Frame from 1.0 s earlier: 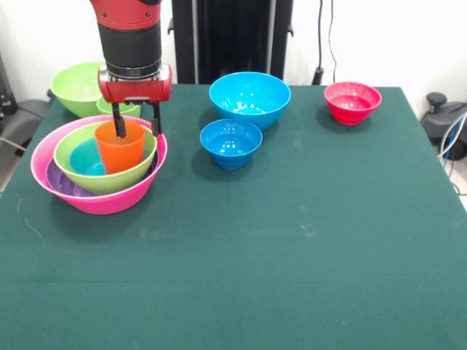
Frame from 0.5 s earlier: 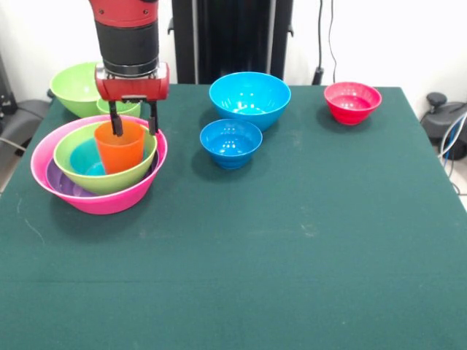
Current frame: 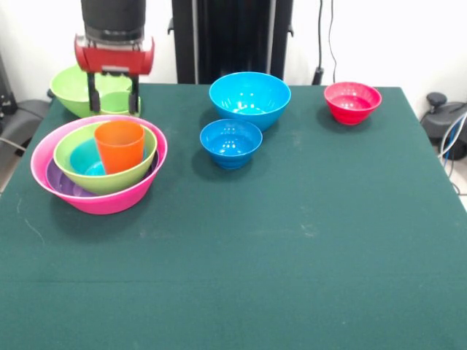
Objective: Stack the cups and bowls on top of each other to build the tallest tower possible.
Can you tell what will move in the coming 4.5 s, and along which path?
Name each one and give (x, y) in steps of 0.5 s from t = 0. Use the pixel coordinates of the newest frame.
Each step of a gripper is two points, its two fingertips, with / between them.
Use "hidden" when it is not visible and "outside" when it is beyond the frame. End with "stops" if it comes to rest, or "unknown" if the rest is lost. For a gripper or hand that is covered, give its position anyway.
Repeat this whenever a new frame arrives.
gripper: (131, 108)/(103, 107) (136, 69)/(107, 66) (173, 58)/(146, 56) (210, 69)/(185, 68) (220, 81)/(195, 80) (215, 88)/(192, 86) (213, 88)/(191, 85) (226, 91)/(204, 88) (239, 97)/(217, 94) (246, 99)/(224, 96)

